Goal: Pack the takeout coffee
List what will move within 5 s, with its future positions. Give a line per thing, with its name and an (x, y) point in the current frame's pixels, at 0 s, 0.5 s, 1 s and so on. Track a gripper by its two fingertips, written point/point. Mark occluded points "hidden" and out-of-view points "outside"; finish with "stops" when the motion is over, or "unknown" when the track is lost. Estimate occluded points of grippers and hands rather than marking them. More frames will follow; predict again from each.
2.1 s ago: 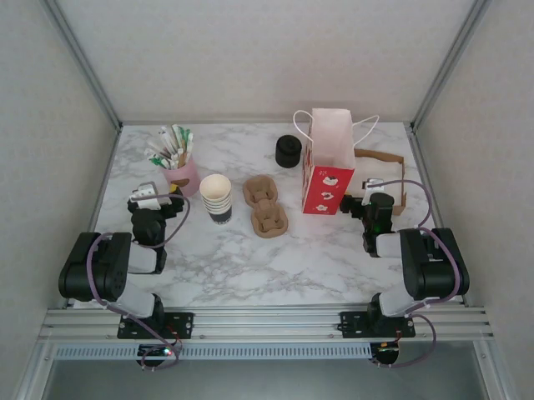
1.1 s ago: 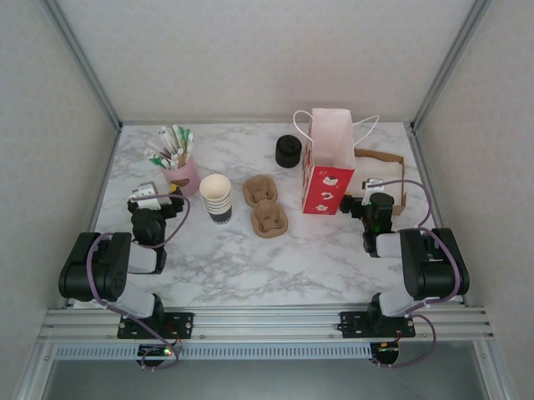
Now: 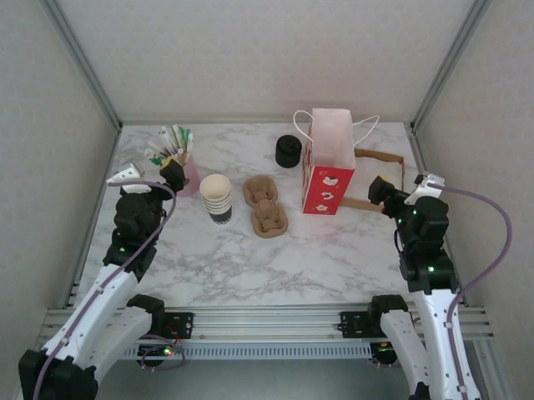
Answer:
green paper cup: (216, 193) (216, 193) (216, 193) (216, 193) (216, 192) (217, 190) (214, 179) (221, 182) (233, 221) (240, 243) (249, 247)
robot's left gripper: (141, 170)/(169, 158) (138, 191)/(160, 172) (167, 186)/(191, 174) (187, 191)/(204, 187) (197, 189)/(206, 188) (201, 185)/(201, 185) (198, 172)/(198, 172) (200, 168)/(200, 168) (217, 217)/(217, 217) (226, 232)/(226, 232) (234, 237)/(234, 237)
robot's right gripper: (381, 178)/(412, 190) (362, 198)/(389, 210) (342, 214)/(364, 224) (293, 243)/(316, 235) (281, 247)/(306, 235) (282, 245)/(308, 234) (282, 244)/(308, 232) (286, 238)/(314, 228) (291, 237)/(321, 228) (287, 232)/(316, 223) (282, 230)/(311, 222)

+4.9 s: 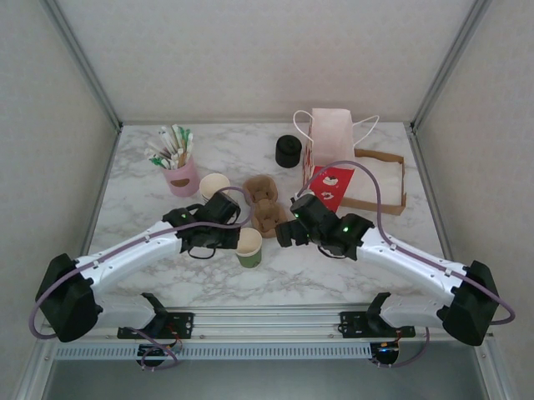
robot's left gripper: (233, 237)/(233, 237) (231, 237)/(239, 237) (221, 225)/(248, 226) (207, 201)/(237, 198) (198, 205)/(226, 200) (199, 204)/(228, 199) (201, 204)/(230, 199) (203, 204)/(232, 200) stops
robot's right gripper: (283, 230)/(312, 222) (276, 225)/(306, 217) (265, 211)/(296, 205) (243, 163)/(273, 162) (267, 146)/(294, 148) (270, 140)/(297, 141) (280, 137)/(306, 139) (278, 139)/(301, 141) (279, 140)/(301, 142) stops

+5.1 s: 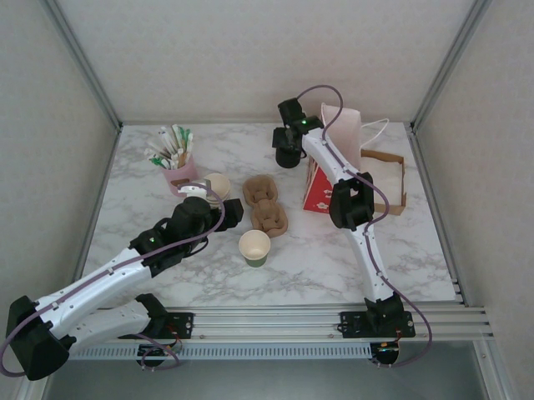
robot's left gripper: (207, 205)/(235, 201) (208, 205)/(236, 201) (207, 205)/(236, 201) (207, 205)/(236, 200) (207, 205)/(236, 200) (210, 204)/(238, 199) (211, 203)/(239, 198) (219, 195)/(242, 192) (232, 129)/(243, 124) (259, 129)/(264, 126) (266, 139)/(268, 138)

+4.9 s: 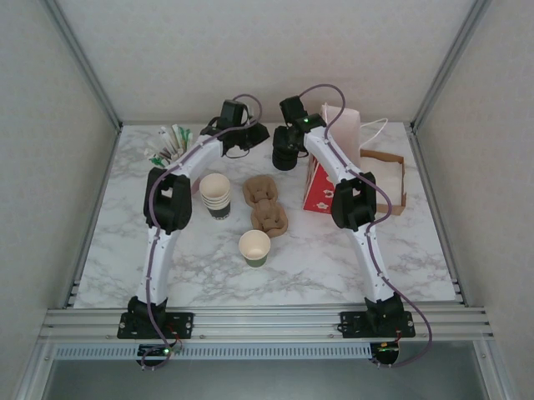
robot's left gripper: (265, 137)/(268, 135) (268, 144)/(269, 143) (270, 148)/(271, 147) (270, 151)/(271, 150) (270, 153)/(271, 152) (267, 157)/(269, 156) (265, 145)/(268, 142) (267, 147)/(270, 144) (268, 149)/(271, 146) (269, 151)/(271, 148) (269, 153)/(271, 151)

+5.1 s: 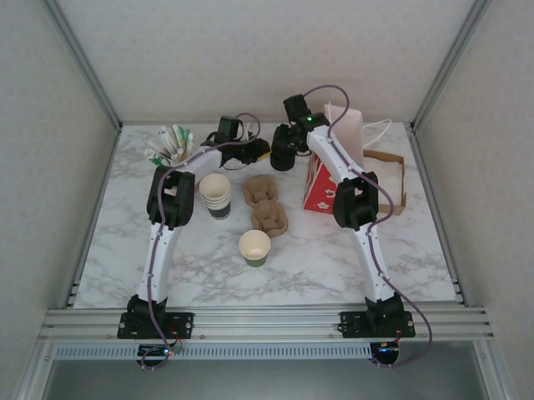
robot's left gripper: (269, 153)/(271, 151) (269, 150)/(271, 148) (269, 148)/(272, 146) (270, 149)/(272, 147) (269, 151)/(271, 149) (263, 146)/(265, 144) (262, 147)/(264, 145) (262, 148)/(264, 146) (259, 147)/(261, 145) stops
robot's right gripper: (280, 141)/(294, 145) (280, 141)/(295, 145) (280, 141)/(295, 145) (279, 141)/(293, 145) (280, 142)/(294, 145) (274, 138)/(285, 141) (270, 138)/(281, 141) (275, 137)/(287, 140) (268, 141)/(280, 144) (266, 142)/(280, 145) (278, 140)/(297, 144)

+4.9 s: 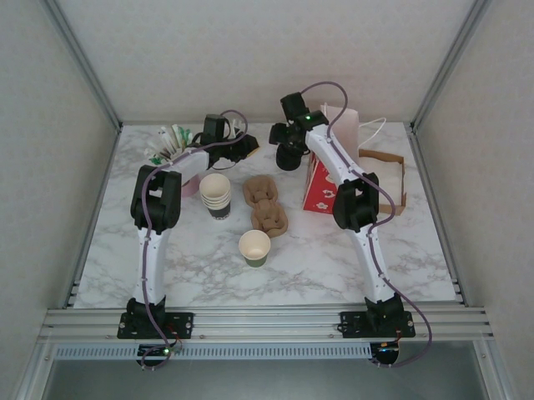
stack of black lids: (289, 154) (289, 154) (289, 154) (286, 154) (281, 156) (279, 157) stops

